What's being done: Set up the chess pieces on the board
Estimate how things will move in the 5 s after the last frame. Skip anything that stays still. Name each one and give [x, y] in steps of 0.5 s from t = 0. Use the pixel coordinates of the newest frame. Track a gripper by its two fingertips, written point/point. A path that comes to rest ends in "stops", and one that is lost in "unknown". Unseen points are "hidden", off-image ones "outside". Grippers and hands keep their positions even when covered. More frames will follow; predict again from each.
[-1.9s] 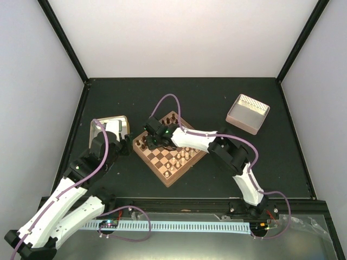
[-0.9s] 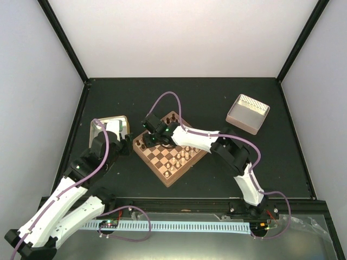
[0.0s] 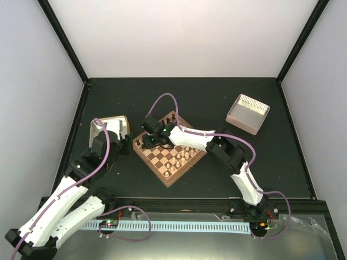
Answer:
left gripper: [131, 134]/[132, 136] [131, 134]/[133, 136] [134, 137]/[136, 139] [138, 140]/[139, 143] [149, 138]/[150, 141] [157, 136]/[158, 138] [159, 136]/[159, 138] [156, 132]/[156, 135] [153, 128]/[154, 132] stops
right gripper: [145, 145]/[144, 141] [152, 150]/[150, 146] [157, 153]/[155, 149] [162, 156]/[159, 151] [160, 148]/[158, 144] [158, 142]/[157, 138] [156, 143]/[157, 138] [159, 137]/[160, 133] [159, 133]/[159, 129] [156, 132]/[156, 128] [155, 131]/[155, 128]

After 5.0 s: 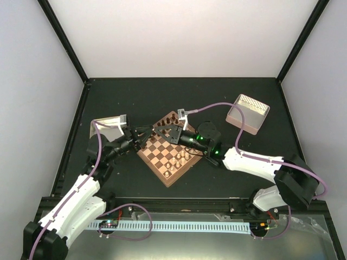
white chess pawn: [153, 129] [153, 129] [154, 132] [159, 139] hidden hidden hidden hidden [163, 168] stops
left gripper: [152, 127]/[153, 131] [152, 127]/[153, 131] [150, 128]/[151, 132] [144, 133]/[146, 137] [125, 133]/[126, 139] [117, 132]/[120, 135] [118, 133]/[120, 135] [118, 133]/[120, 135] [118, 133]/[120, 135] [103, 136]/[122, 134] [104, 132]/[124, 136]
right gripper: [155, 131]/[155, 128] [154, 131]/[154, 128] [155, 133]/[155, 131] [160, 140]/[160, 138] [159, 157]/[157, 156] [160, 169]/[158, 167] [161, 171]/[159, 169] [161, 170]/[158, 169] [159, 170]/[156, 168] [169, 155]/[166, 149] [211, 149]/[211, 134]

